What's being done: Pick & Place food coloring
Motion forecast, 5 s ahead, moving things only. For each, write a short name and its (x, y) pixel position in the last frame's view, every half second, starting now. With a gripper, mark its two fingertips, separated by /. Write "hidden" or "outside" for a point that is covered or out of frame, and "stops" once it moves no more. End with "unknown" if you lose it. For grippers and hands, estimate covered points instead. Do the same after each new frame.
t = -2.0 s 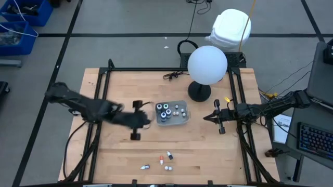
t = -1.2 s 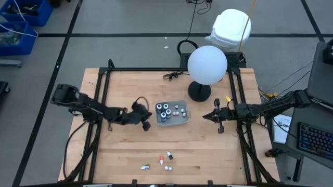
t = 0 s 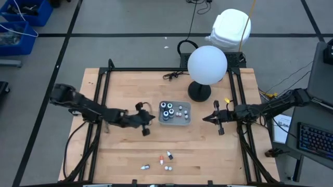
small white-capped food coloring bottle: (170, 168) (170, 168) (170, 168) (170, 168) hidden hidden hidden hidden hidden hidden (175, 161)
robot's left gripper: (156, 117)/(156, 117) (140, 109)/(140, 109) (137, 106)/(137, 106) stops
robot's right gripper: (203, 119)/(203, 119) (199, 121)/(199, 121) (194, 124)/(194, 124) (175, 151)/(175, 151) (168, 172)/(167, 166) (170, 172)/(169, 166) (170, 172)/(169, 166) (170, 172)/(169, 166) (169, 172)/(168, 167) (169, 169)/(169, 167) (172, 163)/(171, 161)

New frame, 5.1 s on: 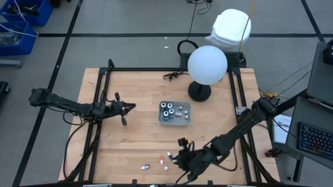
small white-capped food coloring bottle: (175, 161) (181, 154) (197, 133) (204, 123) (204, 119) (192, 116) hidden hidden hidden hidden hidden
robot's right gripper: (173, 162)/(173, 160) (180, 155)/(180, 153) (198, 131)/(198, 129) (205, 122)/(204, 120) (205, 119)/(205, 117) (192, 116)/(192, 115) (178, 106)/(179, 104) (177, 107)/(177, 106) (174, 107)/(175, 105) stops

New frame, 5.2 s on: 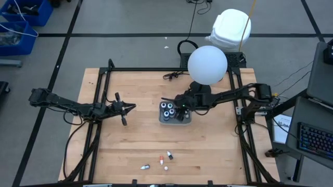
robot's left gripper: (136, 104)/(137, 106) (137, 105)/(137, 106) (137, 106)/(137, 107) (137, 107)/(137, 108) (150, 126)/(150, 126) (166, 170)/(164, 173) (171, 162)/(169, 172) (169, 162)/(167, 171) (169, 167)/(167, 175) (167, 166)/(165, 174) (167, 167)/(165, 172)
robot's right gripper: (174, 108)/(176, 104) (183, 113)/(183, 110) (201, 113)/(201, 113) (204, 111)/(204, 111) stops

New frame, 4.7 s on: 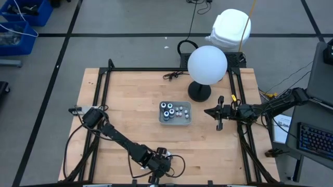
robot's left gripper: (167, 166)/(165, 173) (167, 168)/(166, 171) (167, 168)/(166, 171) (173, 161)/(172, 164) (187, 127)/(186, 129) (186, 111)/(185, 113) stops

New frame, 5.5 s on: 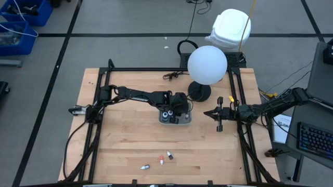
small blue food coloring bottle: (145, 167) (145, 167) (145, 167) (145, 167) (145, 167) (145, 167) (145, 167) hidden hidden hidden (154, 137)
robot's left gripper: (184, 109)/(183, 112) (185, 111)/(184, 113) (185, 109)/(184, 115) (180, 105)/(180, 115) (137, 116)/(136, 120) (139, 142)/(139, 142) (144, 168)/(144, 174) (144, 160)/(144, 171) (144, 164)/(144, 169) (143, 159)/(143, 161) (153, 133)/(153, 135)

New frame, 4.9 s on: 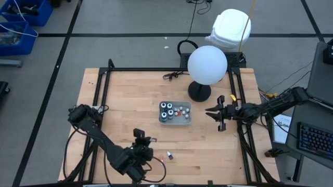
small blue food coloring bottle: (152, 140) (162, 128) (169, 123) (172, 128) (175, 129) (175, 129) (175, 130) (177, 135) (189, 161) (189, 157) (189, 154)
robot's left gripper: (150, 137)/(150, 139) (160, 118)/(160, 119) (169, 120)/(169, 122) (172, 126)/(171, 128) (174, 125)/(173, 127) (176, 127)/(176, 128) (177, 126)/(176, 128) (175, 130)/(174, 136) (178, 165)/(174, 177) (190, 156)/(188, 167) (192, 145)/(191, 159)
robot's right gripper: (205, 113)/(205, 111) (194, 123)/(194, 114) (180, 132)/(181, 124) (178, 132)/(179, 125) (178, 133)/(178, 128) (178, 132)/(178, 127) (177, 131)/(177, 129) (177, 134)/(177, 132) (190, 162)/(190, 161) (191, 159)/(191, 158) (190, 156)/(191, 155)

